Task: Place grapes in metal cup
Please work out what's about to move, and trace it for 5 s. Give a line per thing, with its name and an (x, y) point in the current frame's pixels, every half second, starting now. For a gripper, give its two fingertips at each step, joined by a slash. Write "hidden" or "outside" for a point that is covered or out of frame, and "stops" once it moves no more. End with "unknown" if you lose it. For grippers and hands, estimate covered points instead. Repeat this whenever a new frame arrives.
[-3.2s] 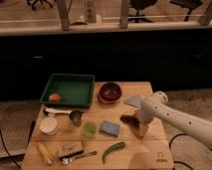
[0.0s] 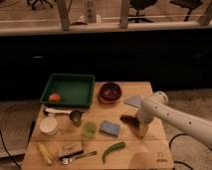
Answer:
robot's right gripper: (140, 132)/(136, 118) (139, 125)/(138, 123) (139, 125)/(138, 124) (139, 126)/(139, 124) (139, 125)/(139, 124) (139, 125)/(139, 124) (140, 126)/(139, 122) (142, 130)/(138, 116) (142, 132)/(137, 113) (142, 133)/(136, 111) (141, 133)/(134, 112)

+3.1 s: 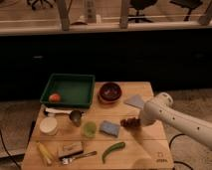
robot's right gripper: (140, 127)/(139, 121) (142, 130)/(138, 116) (142, 132)/(136, 112) (142, 133)/(135, 111) (140, 133)/(134, 112) (139, 133)/(132, 112) (139, 134)/(132, 113) (139, 134)/(131, 113) stops

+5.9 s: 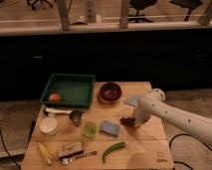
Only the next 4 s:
bunch of dark red grapes: (129, 122) (126, 120) (124, 119) (121, 117) (119, 116) (116, 114) (114, 112) (111, 111) (109, 109)
robot's right gripper: (135, 125)/(133, 121) (135, 122)/(134, 121) (134, 118)/(134, 117) (132, 116)/(131, 115) (126, 115)/(125, 113) (121, 113)/(120, 112) (117, 112)/(116, 111) (114, 111)/(113, 110) (111, 110)/(110, 109)

